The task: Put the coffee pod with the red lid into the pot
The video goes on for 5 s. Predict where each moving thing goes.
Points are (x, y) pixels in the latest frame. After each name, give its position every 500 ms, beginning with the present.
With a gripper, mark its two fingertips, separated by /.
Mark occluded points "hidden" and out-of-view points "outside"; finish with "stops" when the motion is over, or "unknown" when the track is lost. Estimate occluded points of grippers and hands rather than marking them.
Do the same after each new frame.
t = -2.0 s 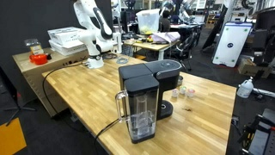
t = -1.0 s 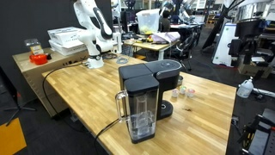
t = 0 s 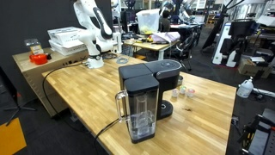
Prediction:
gripper: (235, 61)/(224, 63) (217, 66)/(205, 68) (214, 66)/(202, 68) (214, 66)/(201, 68) (209, 70)/(197, 73) (204, 74)/(192, 77) (201, 80)/(190, 82) (201, 80)/(189, 82) (201, 82)/(189, 84) (200, 87)/(188, 89) (195, 87)/(183, 89)

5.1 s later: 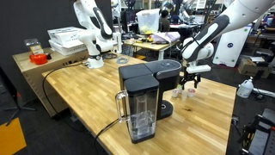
coffee pod with red lid: (191, 93) (191, 93) (191, 93) (191, 93) (191, 93) (191, 93) (191, 93) (191, 92) (189, 83) (185, 70) (183, 67)
gripper: (195, 87)/(184, 89) (194, 87)/(183, 89) (192, 81)/(181, 83) (197, 88)/(186, 90) (200, 90)/(189, 92) (198, 91)/(188, 93) (195, 93)/(189, 94) (195, 92)/(189, 93) (192, 83)/(187, 84) (186, 72)/(181, 73) (185, 68)/(179, 68)

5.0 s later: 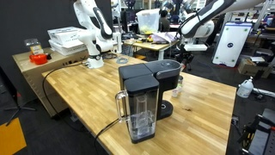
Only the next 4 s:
gripper: (185, 68)/(179, 68) (183, 68)/(178, 69) (181, 74)/(176, 74) (179, 78)/(174, 79) (179, 79)/(174, 80) (180, 76)/(170, 77) (182, 72)/(171, 73) (193, 76)/(182, 78) (208, 81)/(195, 83)

